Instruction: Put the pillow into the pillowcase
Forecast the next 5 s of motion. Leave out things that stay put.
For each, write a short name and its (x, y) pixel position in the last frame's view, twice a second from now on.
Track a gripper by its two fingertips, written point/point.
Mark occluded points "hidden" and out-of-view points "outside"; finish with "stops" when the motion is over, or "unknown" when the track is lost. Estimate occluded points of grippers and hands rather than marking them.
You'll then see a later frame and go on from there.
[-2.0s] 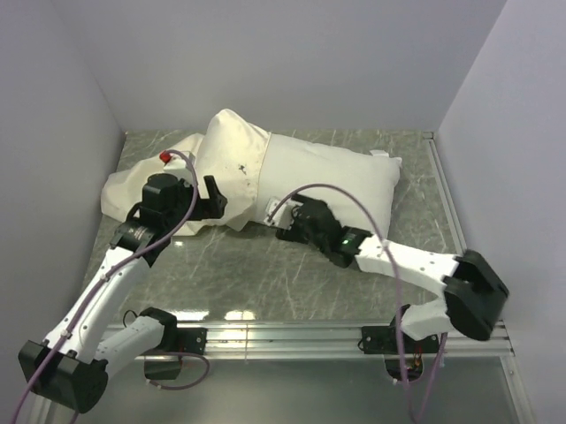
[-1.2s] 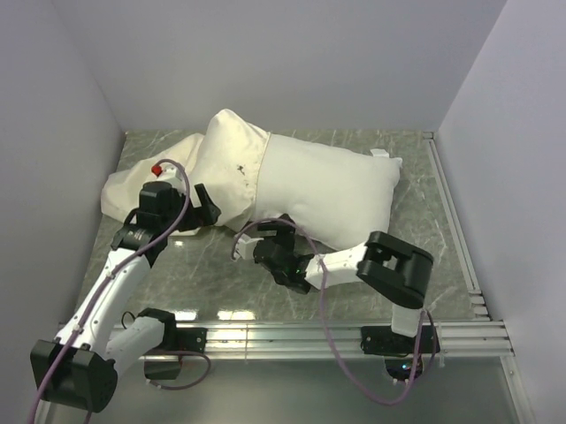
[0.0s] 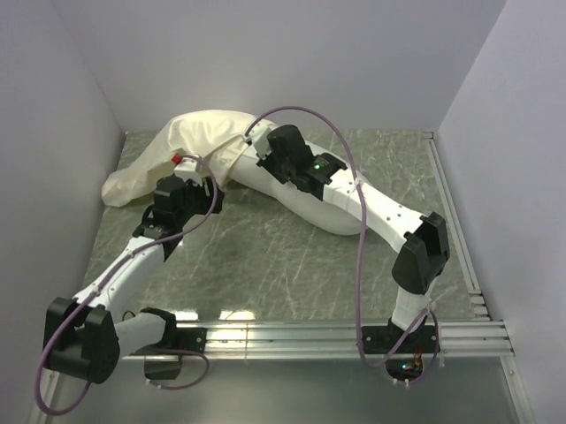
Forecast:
white pillow: (283, 173) (283, 173) (282, 179) (281, 195) (280, 221) (276, 242) (278, 245) (285, 247) (288, 251) (290, 257) (292, 261)
cream pillowcase: (186, 154) (186, 154) (186, 161) (185, 187) (187, 223) (189, 245) (186, 244) (189, 241) (187, 244) (184, 248) (181, 251)
robot's left gripper: (202, 191)/(223, 193) (225, 158)/(229, 159) (250, 163)/(250, 163) (267, 200)/(267, 200) (240, 211)/(252, 231) (219, 164)/(242, 169) (208, 144)/(233, 146) (209, 153)/(230, 154) (210, 159)/(228, 163) (231, 181)/(251, 191) (234, 187)/(252, 198)
robot's right gripper: (277, 164)/(277, 164) (274, 165)/(274, 165) (270, 168)/(270, 168) (272, 182)/(272, 182) (281, 241)/(281, 241) (277, 243)/(285, 210) (265, 216)/(275, 196) (274, 211)/(274, 211) (277, 237)/(277, 237) (271, 243)/(271, 243) (271, 245)/(271, 245)

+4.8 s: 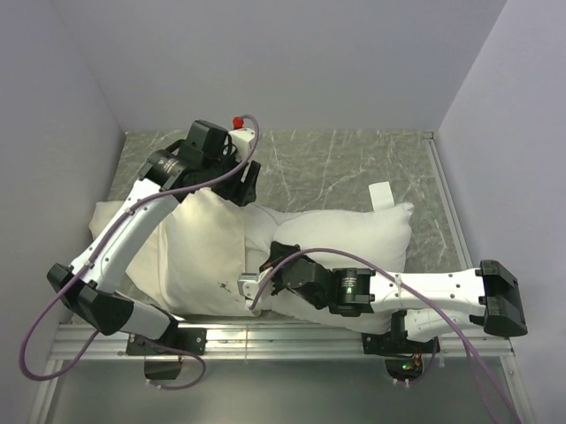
white pillow: (292, 261) (293, 258) (296, 253) (299, 236) (300, 229) (306, 225) (306, 213) (305, 198) (304, 192) (304, 192) (299, 186)
cream pillowcase: (181, 251) (183, 245) (188, 232) (201, 196) (214, 180) (227, 186) (226, 181) (221, 170) (220, 165) stops
robot's left gripper: (237, 187)/(255, 198) (240, 197)/(245, 199) (265, 193)/(265, 193) (312, 192)/(312, 192) (323, 201)/(323, 201) (266, 115)/(283, 122) (207, 181)/(227, 192) (240, 194)/(260, 204) (256, 190)/(274, 199) (266, 190)/(266, 190) (287, 201)/(287, 201)
robot's right gripper: (271, 244)/(271, 244) (270, 246)/(270, 246) (267, 244)/(267, 244) (259, 216)/(259, 216) (267, 205)/(267, 205) (282, 193)/(282, 193) (290, 166)/(290, 166) (289, 172)/(309, 156) (313, 220)/(329, 204) (315, 214)/(315, 214) (301, 205)/(301, 205)

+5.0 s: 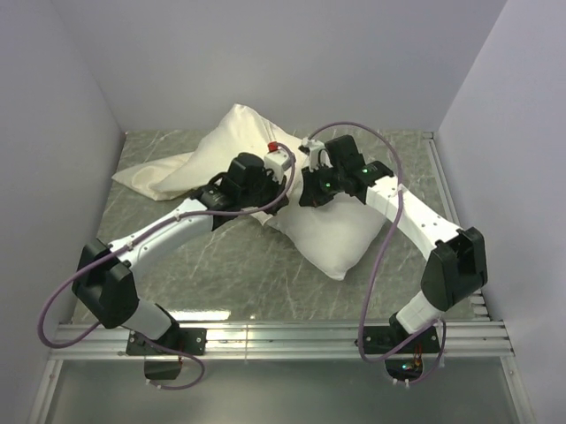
white pillow: (299, 185) (297, 187) (292, 188) (292, 187) (289, 189) (278, 198) (264, 212) (256, 212) (248, 208) stops
cream pillowcase: (221, 163) (218, 171) (212, 171) (212, 169) (208, 173) (198, 186) (194, 198) (229, 175) (269, 150) stops
robot's left gripper: (289, 202)/(289, 202) (284, 201)/(284, 201) (240, 221)/(255, 235) (231, 226)/(242, 235) (254, 226)/(254, 226) (266, 245)/(267, 246) (190, 205)/(209, 209) (199, 208)/(210, 206) (220, 145)/(235, 145) (197, 171)/(221, 194) (204, 200)/(225, 222)
robot's right gripper: (300, 203)/(300, 203) (291, 186)/(291, 186) (288, 193)/(288, 193) (285, 187)/(285, 187) (282, 184)/(282, 184) (270, 195)/(270, 195) (283, 184)/(294, 178) (298, 209)/(309, 208) (280, 236)/(288, 229) (309, 213)/(326, 197) (300, 215)/(313, 198)

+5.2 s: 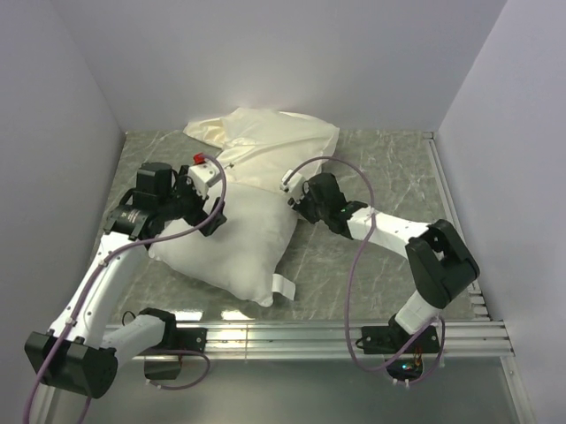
white pillow: (248, 210) (250, 210) (256, 207) (266, 200) (286, 198) (304, 196) (318, 195) (329, 197) (326, 202) (297, 213) (287, 216)
cream pillowcase: (271, 151) (271, 151) (275, 152) (292, 155) (330, 173) (355, 180) (360, 165) (364, 151) (352, 151) (312, 156) (304, 157)
robot's left gripper: (204, 197)/(226, 219) (210, 197)/(233, 218) (238, 216)/(259, 238) (264, 211)/(264, 211) (269, 193)/(275, 192) (187, 164)/(204, 165) (262, 224)/(271, 233) (222, 169)/(241, 181) (263, 196)/(275, 208) (254, 182)/(276, 205) (280, 234)/(305, 247)
robot's right gripper: (302, 209)/(306, 203) (311, 201)/(311, 201) (302, 206)/(302, 206) (295, 214)/(295, 214) (295, 224)/(295, 224) (319, 217)/(319, 217) (339, 185)/(339, 185) (375, 194)/(375, 194) (359, 193)/(359, 193) (329, 195)/(329, 195) (316, 202)/(316, 202)

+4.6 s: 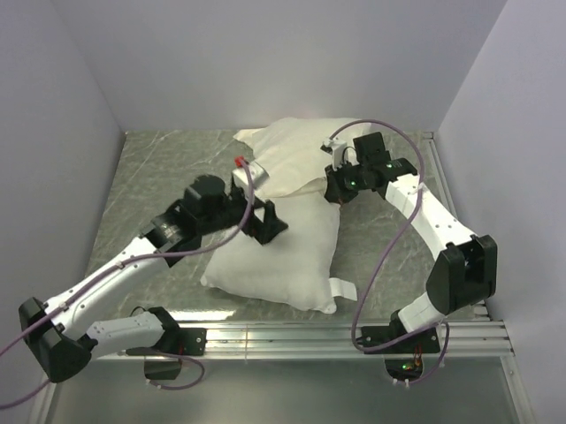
white pillow: (290, 216) (286, 216) (285, 195) (314, 204) (322, 209) (334, 216) (303, 208) (274, 199) (269, 195) stops
cream pillowcase: (305, 157) (303, 157) (316, 163) (366, 207) (372, 199) (365, 170) (333, 168) (301, 163) (305, 154) (317, 151) (317, 151)
robot's left gripper: (266, 205)/(288, 225) (292, 239)/(297, 241) (279, 203)/(279, 203) (289, 197)/(289, 197) (279, 190)/(284, 189) (237, 193)/(259, 218) (239, 193)/(263, 212) (218, 216)/(242, 220) (215, 212)/(237, 214) (196, 209)/(220, 209) (200, 211)/(223, 221)
robot's right gripper: (324, 199)/(324, 199) (316, 205)/(316, 205) (317, 224)/(317, 224) (299, 236)/(299, 236) (314, 170)/(314, 170) (313, 171)/(313, 171) (285, 140)/(285, 140) (273, 141)/(286, 131) (273, 150)/(287, 137) (256, 173)/(265, 160) (264, 165)/(264, 165)

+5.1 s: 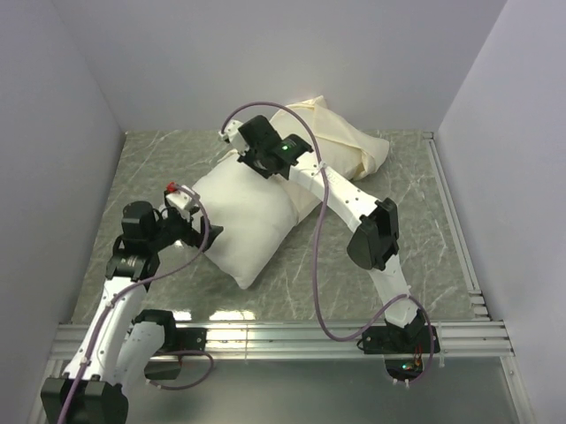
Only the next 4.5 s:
white pillow: (269, 195) (280, 190) (283, 187) (279, 199) stops
cream pillowcase: (317, 151) (320, 151) (318, 156) (313, 164) (312, 165) (311, 164) (311, 164) (312, 164) (311, 164) (310, 159)
robot's left gripper: (199, 209)/(222, 227) (237, 214)/(237, 214) (248, 197)/(248, 197) (243, 210)/(251, 216) (233, 216)/(247, 249) (247, 228)/(257, 260) (253, 227)/(265, 259) (265, 235)/(273, 267) (256, 238)/(266, 270) (254, 233)/(266, 265)
robot's right gripper: (263, 166)/(263, 166) (250, 179)/(250, 179) (244, 186)/(244, 186) (248, 205)/(248, 205) (261, 205)/(270, 192) (321, 254)/(330, 241) (314, 240)/(318, 236) (309, 236)/(311, 233) (305, 245)/(315, 232) (319, 226)/(322, 223)

